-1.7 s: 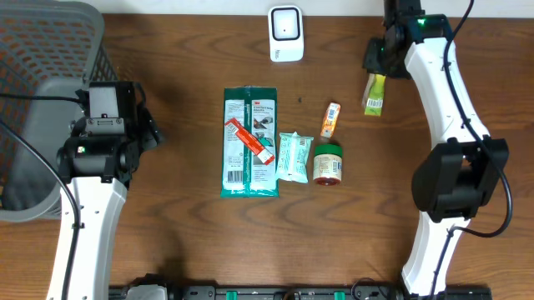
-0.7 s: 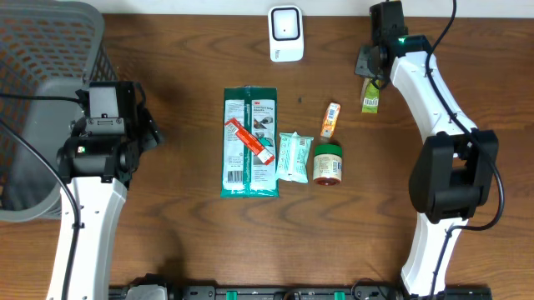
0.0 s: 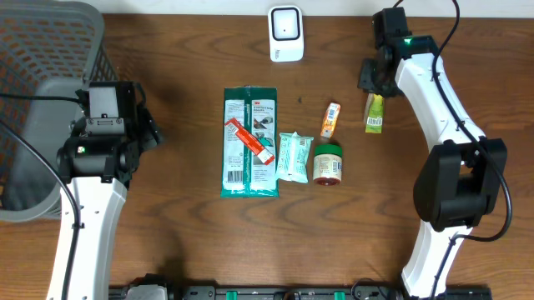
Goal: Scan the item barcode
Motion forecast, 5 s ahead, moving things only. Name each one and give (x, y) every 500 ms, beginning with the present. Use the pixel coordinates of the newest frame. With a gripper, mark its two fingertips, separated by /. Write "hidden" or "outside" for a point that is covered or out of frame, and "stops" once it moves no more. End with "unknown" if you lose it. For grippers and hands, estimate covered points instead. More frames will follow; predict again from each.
green and yellow drink carton: (375, 109) (371, 96) (369, 98) (370, 118) (372, 128) (373, 133) stops
robot's right gripper: (372, 84)/(381, 86) (368, 62)/(378, 64) (376, 76)/(387, 78) (368, 104)/(378, 106) (369, 115)/(379, 117) (360, 124)/(392, 128) (385, 97)/(387, 97) (375, 120)/(375, 120) (379, 117)/(379, 117) (375, 124)/(375, 124) (370, 100)/(405, 106)

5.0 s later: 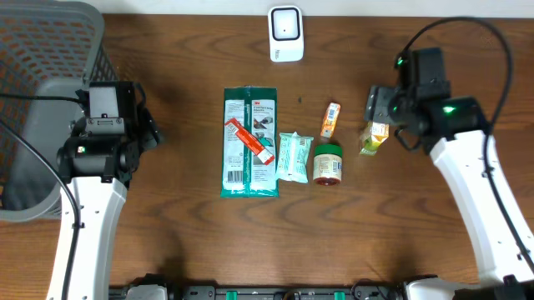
green and yellow drink carton: (375, 134) (375, 134) (375, 134) (375, 134) (376, 136) (378, 136) (383, 122) (380, 97) (373, 101) (366, 118) (353, 122)
robot's right gripper: (370, 100)/(405, 106) (389, 88)/(425, 103) (368, 109)/(393, 120) (369, 120)/(391, 128) (372, 121)/(387, 126) (375, 122)/(384, 126) (381, 106)/(391, 109) (376, 86)/(385, 88) (366, 110)/(375, 111) (362, 130)/(380, 133) (364, 97)/(393, 102)

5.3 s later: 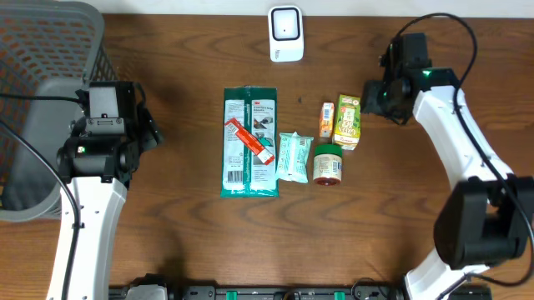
green and yellow drink carton: (347, 122) (347, 122) (347, 122) (347, 122) (347, 122) (347, 122) (346, 122) (356, 122) (364, 122) stops
small orange tissue pack: (326, 120) (326, 120) (327, 120) (325, 120) (323, 119) (317, 119) (309, 118) stops
robot's right gripper: (362, 102)/(383, 106) (334, 114)/(358, 117) (336, 114)/(358, 114) (341, 109)/(363, 109) (336, 115)/(356, 115) (333, 116)/(352, 115) (335, 116)/(353, 116) (355, 122)/(375, 120) (350, 120)/(369, 114) (359, 125)/(369, 122) (356, 129)/(372, 124)

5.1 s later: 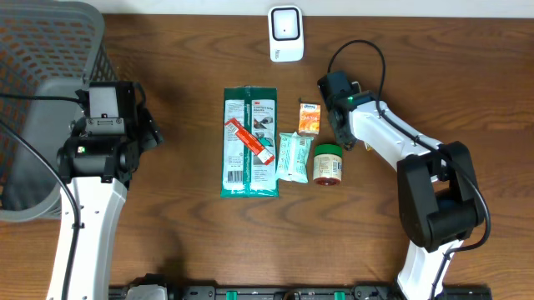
green and yellow drink carton: (367, 122) (372, 121) (377, 119) (378, 118) (378, 118) (376, 119) (370, 121) (364, 123) (359, 124) (359, 124) (359, 120)
robot's right gripper: (354, 130)/(373, 124) (363, 139)/(384, 133) (372, 136)/(376, 135) (354, 129)/(383, 122) (356, 116)/(387, 114) (363, 119)/(398, 119) (359, 129)/(380, 129) (360, 107)/(372, 107) (345, 110)/(356, 111) (351, 114)/(388, 116) (349, 137)/(371, 137)

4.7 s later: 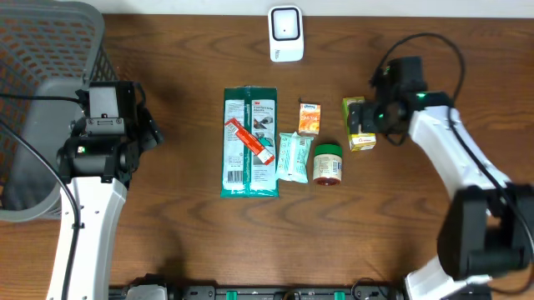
robot's right gripper: (348, 123)/(384, 123) (359, 130)/(365, 130) (345, 122)/(381, 121) (351, 109)/(368, 108) (351, 108)/(385, 108) (358, 127)/(358, 127) (363, 111)/(366, 112) (363, 117)/(363, 117) (364, 90)/(370, 90) (360, 104)/(360, 104) (369, 90)/(369, 90)

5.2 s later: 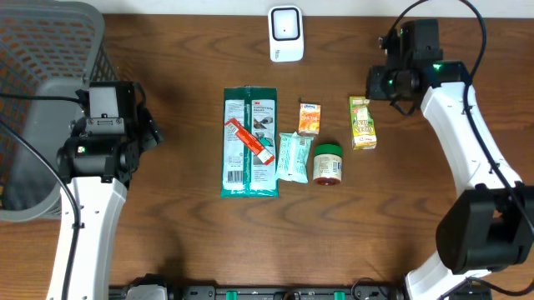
robot's right gripper: (373, 86)/(373, 86) (366, 116)/(366, 116) (373, 118)/(374, 118) (370, 142)/(372, 142) (353, 111)/(371, 110) (344, 125)/(370, 120) (360, 129)/(386, 130) (361, 134)/(385, 133) (361, 137)/(386, 136) (358, 136)/(376, 137) (361, 134)/(374, 139)

